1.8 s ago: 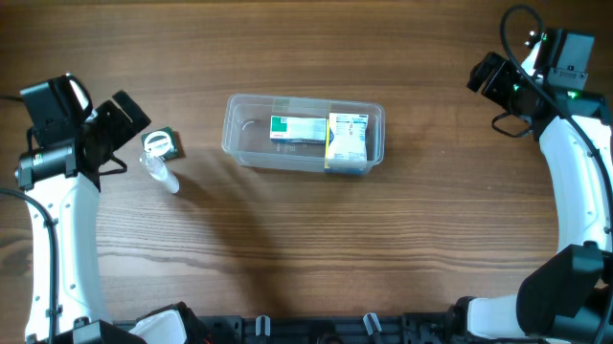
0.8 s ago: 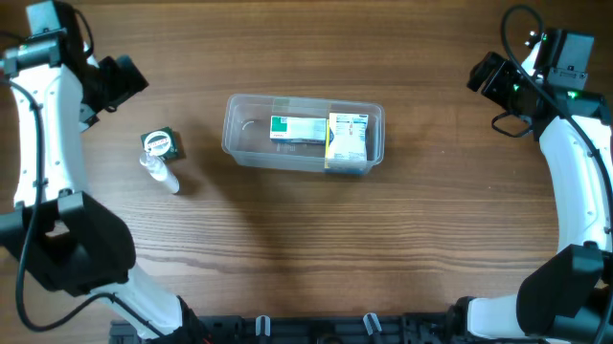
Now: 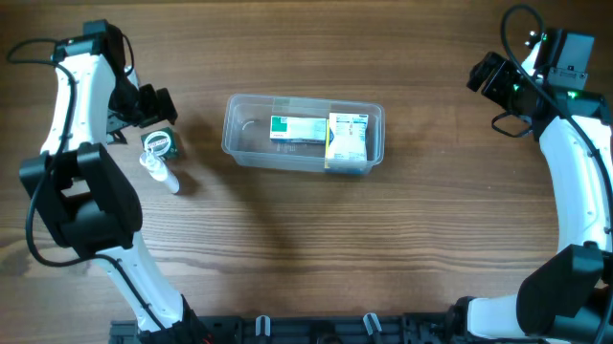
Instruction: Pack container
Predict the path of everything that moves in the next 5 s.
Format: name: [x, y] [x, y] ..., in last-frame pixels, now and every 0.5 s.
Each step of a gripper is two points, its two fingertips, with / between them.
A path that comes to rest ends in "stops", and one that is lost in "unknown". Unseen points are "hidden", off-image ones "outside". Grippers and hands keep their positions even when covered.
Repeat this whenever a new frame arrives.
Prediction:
small dark green box with round white label: [160, 144] [160, 144] [160, 144] [160, 144] [161, 144] [161, 143] [160, 142] [155, 128] [147, 102] hidden [308, 136]
robot's left gripper: [130, 141]/[174, 124] [142, 156]/[183, 140] [144, 149]/[180, 138] [145, 146]/[178, 135] [148, 146]/[178, 136] [154, 148]/[176, 140] [155, 150]/[175, 142] [142, 127]/[164, 118] [147, 95]/[171, 87] [257, 95]/[282, 97] [299, 126]/[323, 130]

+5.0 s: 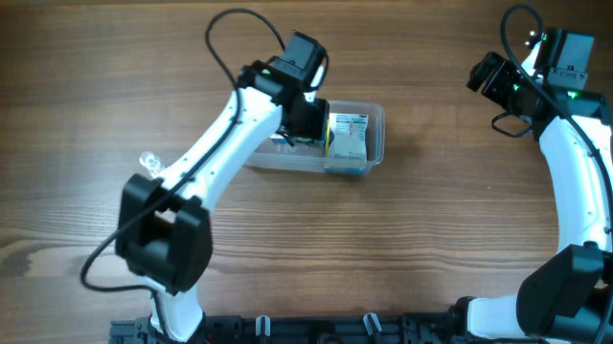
small dark green box with round white label: [308, 136] [307, 140] [306, 144] [306, 146] [306, 146] [306, 146] [306, 147] [305, 152] stops
robot's left gripper: [299, 126]/[323, 130] [295, 135]/[319, 138] [292, 137]/[316, 138] [291, 141]/[315, 142] [291, 140]/[316, 141] [290, 140]/[317, 141] [290, 140]/[318, 141] [289, 140]/[319, 142] [289, 139]/[319, 141] [238, 109]/[286, 105] [125, 147]/[176, 124]

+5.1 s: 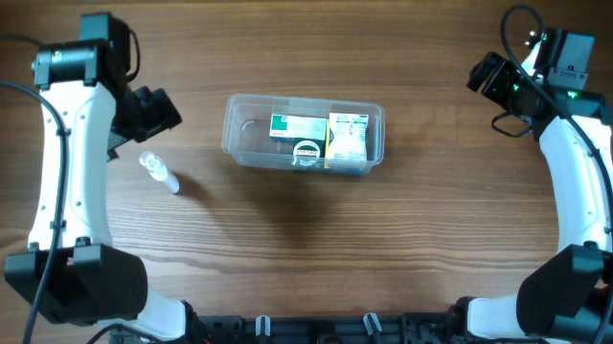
small white bottle with clear cap: [160, 172] [160, 172] [160, 172] [160, 173] [158, 175] [163, 134] [229, 104] [249, 112] [248, 125] stops
robot's left gripper: [120, 155]/[169, 130] [131, 175]/[174, 146] [139, 190]/[180, 162] [152, 185]/[176, 167] [154, 177]/[164, 170] [156, 138]/[167, 132] [219, 95]/[233, 94] [241, 113]/[255, 115] [245, 126]/[259, 128] [243, 127]/[257, 128] [240, 130]/[261, 131]

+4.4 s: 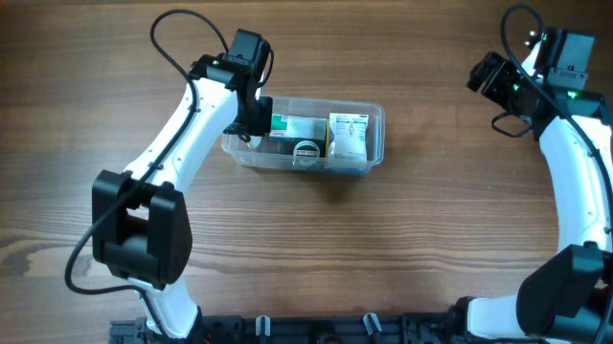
robot's left gripper: [244, 127]/[257, 128] [241, 130]/[259, 131] [234, 130]/[267, 131] [213, 105]/[264, 106] [128, 152]/[197, 144] [85, 231]/[159, 222] [73, 220]/[137, 199] [110, 176]/[161, 164] [133, 175]/[180, 168] [139, 175]/[185, 169] [152, 187]/[195, 178]

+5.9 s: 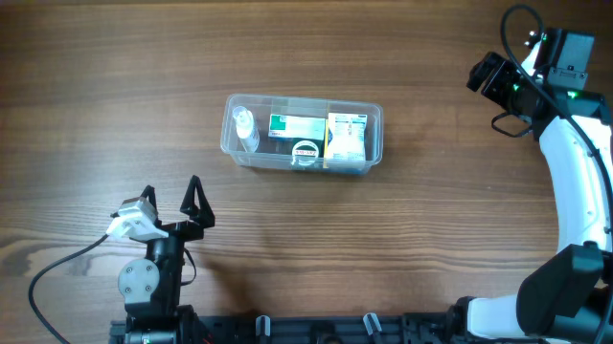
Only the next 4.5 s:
robot's right gripper: [474, 71]/[515, 95] [491, 50]/[538, 73] [516, 71]/[572, 86] [459, 152]/[508, 152] [450, 168]/[497, 166] [440, 174]/[484, 174] [436, 176]/[487, 173] stops

